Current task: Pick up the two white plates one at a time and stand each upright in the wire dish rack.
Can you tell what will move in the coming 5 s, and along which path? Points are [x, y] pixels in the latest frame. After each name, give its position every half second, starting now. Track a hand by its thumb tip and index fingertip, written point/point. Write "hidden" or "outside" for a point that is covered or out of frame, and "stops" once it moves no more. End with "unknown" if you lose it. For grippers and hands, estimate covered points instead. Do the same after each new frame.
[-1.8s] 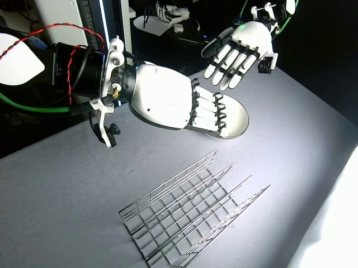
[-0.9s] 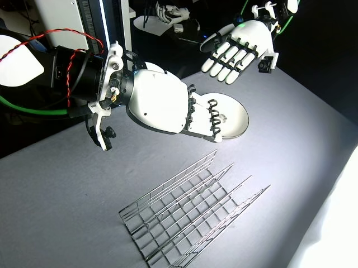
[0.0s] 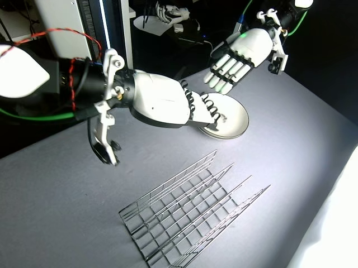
white plate with dark rim: [221, 116] [221, 116] [221, 116] [221, 116] [221, 116] [221, 116] [219, 116] [217, 117] [214, 118] [204, 122] [207, 121]
left robot hand: [163, 97]/[213, 104] [162, 106]/[215, 104] [162, 107]/[211, 104] [162, 109]/[207, 103] [163, 109]/[208, 103] [167, 113]/[213, 105] [172, 120]/[218, 108] [172, 127]/[217, 109] [172, 133]/[215, 110] [169, 134]/[213, 112] [169, 133]/[213, 111]
right robot hand: [212, 56]/[205, 82] [222, 65]/[219, 96] [224, 69]/[221, 101] [225, 73]/[223, 106] [224, 76]/[222, 108] [221, 77]/[220, 109] [216, 78]/[215, 110] [213, 80]/[212, 110] [208, 82]/[208, 110] [202, 85]/[201, 112] [205, 85]/[204, 112]

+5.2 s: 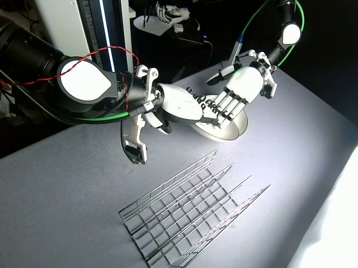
white plate with dark rim: [212, 118] [218, 117] [221, 116] [221, 116] [222, 116] [221, 116] [213, 118] [210, 118] stops
left robot hand: [169, 132]/[214, 109] [169, 132]/[214, 109] [170, 133]/[214, 109] [171, 133]/[215, 109] [172, 132]/[216, 109] [173, 131]/[217, 108] [174, 131]/[218, 108] [175, 128]/[219, 107] [179, 129]/[219, 109] [185, 131]/[219, 112] [190, 132]/[219, 114]
right robot hand: [208, 84]/[208, 112] [215, 79]/[213, 111] [220, 74]/[216, 106] [223, 73]/[219, 106] [226, 73]/[222, 105] [225, 75]/[220, 107] [212, 82]/[211, 109] stops

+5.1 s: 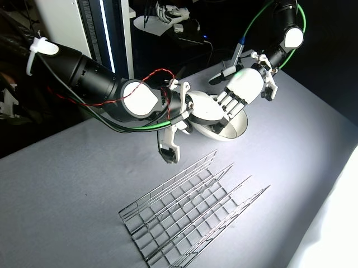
white plate with dark rim: [210, 117] [209, 117] [211, 113] [216, 104] [222, 95] [231, 96] [239, 98] [243, 115] [240, 143] [222, 174] [207, 195]
left robot hand: [191, 132]/[219, 114] [195, 125]/[219, 110] [198, 119]/[224, 104] [204, 103]/[234, 88] [215, 90]/[244, 74] [223, 87]/[251, 74] [231, 88]/[260, 78] [234, 103]/[265, 96] [231, 128]/[263, 125] [213, 160]/[243, 162] [198, 182]/[229, 189]
right robot hand: [210, 83]/[209, 110] [216, 78]/[217, 108] [231, 71]/[236, 106] [248, 67]/[260, 101] [251, 64]/[264, 101] [255, 65]/[269, 103] [255, 66]/[270, 103] [254, 67]/[271, 102] stops

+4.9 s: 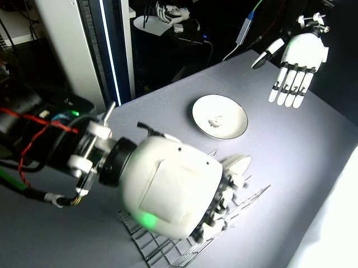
white plate with dark rim: [211, 192] [192, 210] [191, 212] stops
white plate with dark rim: [220, 117] [220, 117] [220, 117] [220, 117] hidden [224, 117] [229, 115] stops
left robot hand: [201, 179]/[233, 185] [185, 195]/[214, 204] [181, 193]/[223, 201] [185, 169]/[243, 175] [192, 125]/[281, 114] [179, 111]/[257, 89] [177, 117]/[236, 90] [188, 125]/[232, 97] [196, 130]/[228, 104] [204, 131]/[234, 109] [211, 131]/[236, 111]
right robot hand: [252, 68]/[271, 102] [248, 69]/[263, 103] [237, 69]/[245, 103] [229, 72]/[236, 106] [224, 73]/[232, 107] [222, 74]/[229, 109] stops

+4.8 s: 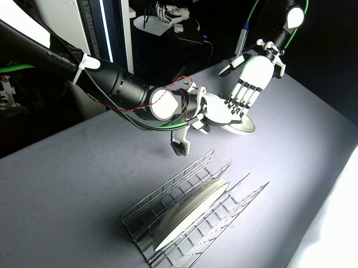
white plate with dark rim: [231, 115] [231, 115] [229, 113] [222, 114] [216, 106] [225, 99] [232, 98] [234, 112] [227, 135] [213, 155] [206, 164]
left robot hand: [209, 132]/[236, 112] [214, 129]/[236, 111] [215, 119]/[235, 106] [210, 116]/[231, 103] [206, 101]/[233, 88] [215, 91]/[241, 80] [222, 89]/[249, 80] [223, 101]/[252, 97] [216, 123]/[245, 122] [202, 143]/[232, 144] [195, 151]/[226, 153]
right robot hand: [220, 75]/[227, 108] [220, 75]/[227, 108] [220, 75]/[229, 108] [232, 74]/[241, 109] [246, 71]/[261, 106] [247, 69]/[262, 104] [247, 68]/[262, 103] [246, 68]/[261, 103] [245, 68]/[259, 103] [243, 68]/[257, 102] [242, 68]/[255, 102]

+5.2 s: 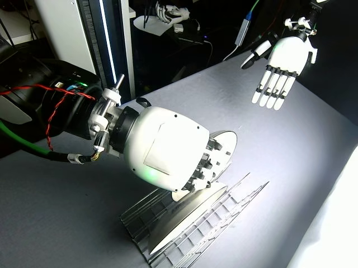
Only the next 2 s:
left robot hand: [194, 152]/[226, 154] [192, 151]/[226, 152] [190, 141]/[234, 135] [188, 131]/[241, 118] [187, 125]/[246, 108]

